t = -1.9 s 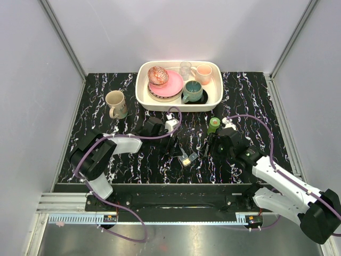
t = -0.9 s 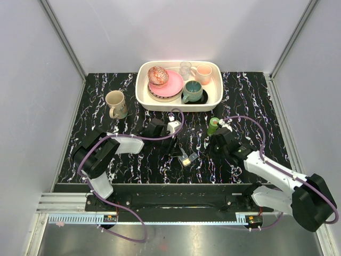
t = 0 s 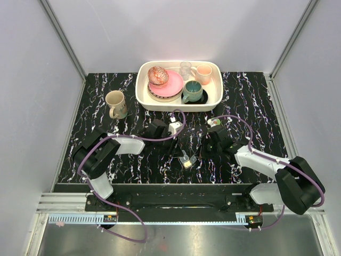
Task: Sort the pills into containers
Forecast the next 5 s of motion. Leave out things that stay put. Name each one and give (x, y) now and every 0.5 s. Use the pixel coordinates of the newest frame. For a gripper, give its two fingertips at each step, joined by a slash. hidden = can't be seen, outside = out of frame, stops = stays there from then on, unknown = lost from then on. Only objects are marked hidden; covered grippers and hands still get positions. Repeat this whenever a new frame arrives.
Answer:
robot's right gripper: (195, 155)/(195, 155) (187, 163)/(187, 163) (188, 162)/(188, 162) (188, 162)/(188, 162) (187, 163)/(187, 163) (189, 162)/(189, 162) (187, 163)/(187, 163) (187, 163)/(187, 163) (187, 164)/(187, 164) (188, 165)/(188, 165) (189, 169)/(189, 169)

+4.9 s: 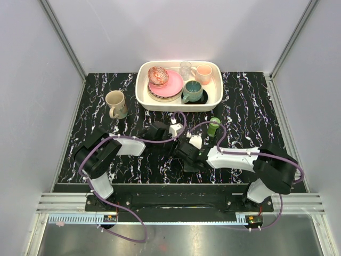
clear pill box: hidden hidden (191, 155) (193, 156) (194, 154) (195, 156) (187, 154) (183, 154) (180, 153) (174, 154) (169, 153)
robot's left gripper: (181, 154)/(184, 156) (181, 154)/(184, 156) (178, 154)/(181, 157) (166, 156)/(174, 162) (162, 156)/(171, 161) (161, 156)/(171, 161) (157, 155)/(167, 160) (152, 155)/(163, 158) (150, 155)/(162, 157) (151, 144)/(163, 142) (155, 140)/(165, 138)
robot's right gripper: (189, 169)/(189, 169) (196, 169)/(196, 169) (191, 155)/(207, 152) (185, 156)/(196, 145) (188, 154)/(196, 146) (191, 158)/(198, 153) (185, 155)/(190, 151) (181, 159)/(191, 152) (183, 159)/(189, 155) (176, 160)/(181, 155) (170, 160)/(174, 154)

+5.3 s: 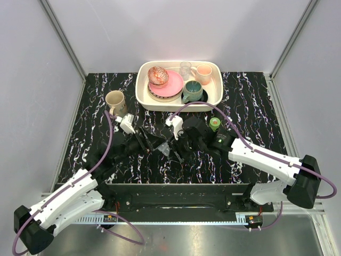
clear pill box: (168, 150) (167, 147) (167, 146) (166, 150) (164, 143) (159, 132) (157, 127) stops
robot's left gripper: (158, 142)/(165, 139) (159, 143)/(165, 141) (162, 141)/(165, 141) (162, 144)/(164, 143) (161, 139)/(163, 137) (154, 127)/(155, 126) (153, 123)/(152, 121) stops
robot's right gripper: (169, 157)/(174, 152) (166, 154)/(171, 148) (166, 153)/(171, 147) (159, 154)/(167, 143) (165, 142)/(176, 134) (167, 134)/(174, 135) (164, 128)/(168, 130) (163, 128)/(166, 129) (161, 129)/(162, 130) stops

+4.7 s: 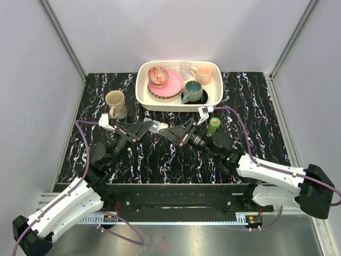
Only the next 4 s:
clear pill box: (157, 126) (158, 130) (166, 146) (176, 156) (183, 153) (181, 153) (180, 153) stops
robot's left gripper: (153, 123)/(152, 121) (153, 124)/(152, 123) (158, 134)/(159, 132) (174, 152)/(177, 151) (181, 147)/(184, 147) (177, 149)/(185, 148) (171, 146)/(183, 144) (147, 145)/(163, 143) (132, 147)/(148, 144)
robot's right gripper: (160, 130)/(161, 130) (160, 131)/(164, 131) (178, 133)/(187, 131) (193, 141)/(205, 140) (197, 143)/(210, 142) (198, 144)/(212, 142) (200, 144)/(214, 143) (208, 140)/(225, 141) (222, 141)/(238, 146)

